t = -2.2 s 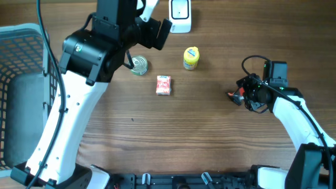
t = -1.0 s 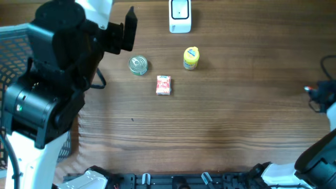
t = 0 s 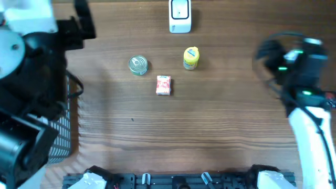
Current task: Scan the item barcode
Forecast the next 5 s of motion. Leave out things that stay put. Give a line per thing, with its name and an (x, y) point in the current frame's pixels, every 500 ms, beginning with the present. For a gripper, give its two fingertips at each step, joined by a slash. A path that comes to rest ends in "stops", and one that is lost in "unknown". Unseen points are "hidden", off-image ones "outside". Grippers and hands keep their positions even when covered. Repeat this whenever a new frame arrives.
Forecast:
yellow bottle: (191, 58) (191, 58) (191, 59) (190, 60) hidden (198, 79) (196, 80) (196, 80) (198, 80) (196, 81) (199, 85)
robot's left gripper: outside outside/(41, 32) (16, 54)/(64, 41) (17, 55)/(64, 43) (17, 57)/(65, 44) (18, 60)/(66, 48) (18, 60)/(66, 48) (19, 60)/(66, 48) (20, 65)/(67, 53) stops
robot's right gripper: (270, 43)/(286, 62) (195, 67)/(220, 63) (186, 48)/(210, 42) (173, 65)/(193, 54) (181, 66)/(193, 59) (189, 73)/(201, 69) (187, 79)/(207, 91) (187, 78)/(211, 76) (184, 85)/(200, 69) (187, 84)/(195, 76) (189, 83)/(204, 87)

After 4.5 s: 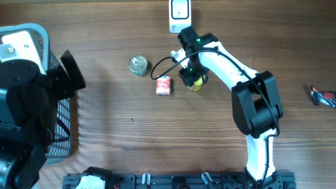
yellow bottle: (196, 81) (199, 85) (202, 88) (201, 89) (201, 89) (201, 90) (202, 93) (202, 97) (202, 101) (200, 95) (201, 89)
robot's left gripper: (21, 66)/(68, 55) (21, 67)/(68, 56) (21, 67)/(68, 56) (22, 70)/(69, 59) (17, 75)/(65, 63) stops
robot's right gripper: (187, 84)/(195, 76) (189, 83)/(204, 87) (191, 84)/(215, 86) (186, 89)/(203, 73) (187, 92)/(198, 82) (194, 90)/(209, 97) (196, 95)/(219, 88) (190, 100)/(201, 89) (189, 108)/(201, 95) (194, 102)/(206, 96) (193, 81)/(208, 96)

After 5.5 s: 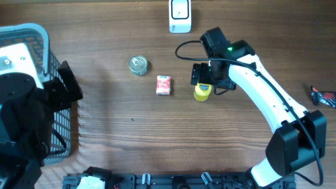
yellow bottle: (203, 90) (202, 91) (203, 96) (191, 100) (178, 104) (185, 36) (178, 19) (175, 8) (176, 7) hidden (308, 47)
robot's left gripper: (18, 76)/(66, 65) (18, 77)/(66, 65) (20, 79)/(66, 68) (39, 84)/(80, 72) (43, 86)/(83, 73) (37, 87)/(78, 73) (29, 96)/(70, 81) (24, 98)/(67, 84) (24, 100)/(66, 85) (28, 102)/(70, 88) (77, 80)/(111, 72)
robot's right gripper: (196, 82)/(222, 85) (191, 95)/(211, 88) (196, 98)/(208, 95) (175, 113)/(188, 119) (169, 110)/(180, 117) (176, 29)/(187, 29) (177, 2)/outside (167, 10)/(179, 6) (169, 10)/(181, 5) outside (300, 37)/(315, 42)

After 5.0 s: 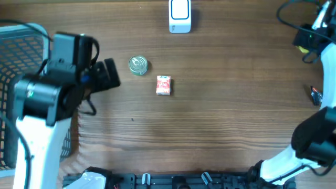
yellow bottle: (308, 47) (316, 65) (321, 76) stops
tin can with green label: (138, 65) hidden hidden (138, 65) hidden hidden (182, 57) (204, 77) (196, 90) (185, 74) (179, 9)
robot's left gripper: (77, 80)/(111, 72) (120, 75)/(150, 72) (102, 56)/(134, 56) (34, 115)/(77, 111) (42, 111)/(82, 102) (41, 113)/(81, 103) (42, 117)/(81, 107) (42, 119)/(81, 108) (43, 120)/(81, 109) (43, 120)/(81, 109) (40, 120)/(79, 108)
robot's right gripper: (300, 37)/(315, 42) (311, 72)/(331, 89) (241, 38)/(266, 42) (146, 60)/(165, 44) (124, 65)/(141, 50) (131, 69)/(145, 58) (176, 57)/(192, 52) (198, 81)/(215, 80) (181, 91)/(200, 94) (176, 85)/(195, 89) (172, 11)/(190, 7)

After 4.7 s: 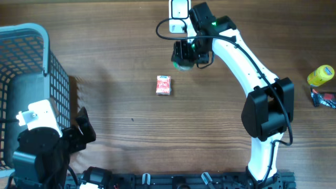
tin can with green label: (183, 61) (179, 9) hidden hidden hidden (298, 71) (296, 69) stops
robot's left gripper: (45, 120)/(83, 110) (37, 123)/(76, 110) (34, 126)/(73, 112) (34, 127)/(73, 113) (40, 126)/(79, 114) (49, 124)/(87, 115) (51, 129)/(88, 120) (53, 130)/(89, 119) (54, 131)/(90, 121) (53, 134)/(89, 124) (52, 139)/(89, 130)
robot's right gripper: (173, 58)/(190, 59) (170, 0)/outside (169, 3)/outside (169, 6)/outside (215, 20)/(236, 19) (293, 63)/(308, 76) (290, 47)/(312, 63) (174, 91)/(191, 75) (171, 98)/(177, 78) (167, 93)/(168, 70) (165, 94)/(166, 74)

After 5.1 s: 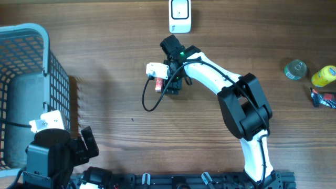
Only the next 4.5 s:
small red and white pack: (162, 83) (149, 76) (137, 43) (141, 41) (149, 29) (161, 26) (160, 46) (161, 45) hidden (159, 48)
robot's right gripper: (164, 92)/(166, 75) (150, 84)/(152, 72) (132, 54)/(128, 33) (149, 59)/(137, 36) (143, 37)/(146, 23) outside/(162, 6) (151, 35)/(168, 42) (135, 72)/(157, 65) (148, 26)/(168, 42) (129, 14)/(149, 23)

